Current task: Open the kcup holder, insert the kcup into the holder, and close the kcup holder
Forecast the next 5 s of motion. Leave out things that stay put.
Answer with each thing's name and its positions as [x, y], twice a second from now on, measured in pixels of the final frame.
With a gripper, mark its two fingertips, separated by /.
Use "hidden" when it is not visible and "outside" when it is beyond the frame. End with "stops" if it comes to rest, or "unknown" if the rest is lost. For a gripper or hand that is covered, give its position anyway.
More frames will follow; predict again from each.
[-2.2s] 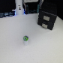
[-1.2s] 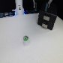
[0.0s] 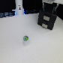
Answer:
black k-cup holder drawer with silver handle: [47, 17] [47, 17] [47, 17] [47, 17] [47, 17] [47, 17] [47, 18] [47, 19] [47, 20] [46, 22] [46, 24]
robot gripper: [44, 11]/[52, 13] [44, 15]/[52, 18] [44, 16]/[52, 19] [43, 18]/[51, 20] [43, 19]/[50, 21] [44, 19]/[50, 21] [43, 19]/[49, 21] [42, 21]/[49, 24] [42, 23]/[48, 26] [41, 26]/[48, 29] [40, 29]/[47, 32]

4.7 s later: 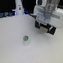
black k-cup holder drawer with silver handle: [46, 23] [45, 24] stops
robot gripper: [40, 28]/[48, 31] [39, 29]/[47, 33] [38, 30]/[48, 35] [36, 28]/[44, 35] [34, 26]/[40, 35] [32, 24]/[37, 35] [29, 26]/[32, 37] [25, 28]/[27, 40] [25, 32]/[25, 43] [24, 35]/[24, 45] [24, 36]/[24, 45]

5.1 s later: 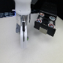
white k-cup with green lid: [26, 40] hidden hidden [28, 37] [32, 28] [38, 19] [44, 14] [46, 13] [48, 14] [48, 15] [47, 15]
robot gripper: [24, 36]/[24, 45] [26, 36]/[27, 45] [26, 38]/[27, 42] [27, 33]/[28, 38] [31, 24]/[34, 29] [37, 15]/[41, 18] [42, 10]/[47, 12] [44, 9]/[50, 11] [46, 10]/[51, 12] [46, 11]/[51, 13] [45, 12]/[50, 14]

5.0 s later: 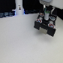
white k-cup with green lid: [47, 15] [46, 17] [46, 18] [46, 19] [46, 20] [46, 21] [46, 21] [46, 21] [46, 21] hidden hidden
robot gripper: [45, 12]/[50, 14] [44, 13]/[49, 15] [44, 15]/[49, 17] [44, 16]/[49, 18] [43, 17]/[50, 19] [42, 16]/[51, 19] [42, 15]/[52, 17] [39, 18]/[50, 21] [37, 21]/[48, 26] [37, 26]/[48, 30] [38, 32]/[49, 34]

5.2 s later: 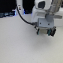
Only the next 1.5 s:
black k-cup holder drawer with silver handle: [46, 24] [46, 23] [46, 21] [47, 17]
robot gripper: [38, 34]/[49, 35] [39, 34]/[48, 33] [42, 32]/[50, 30] [46, 29]/[53, 27]

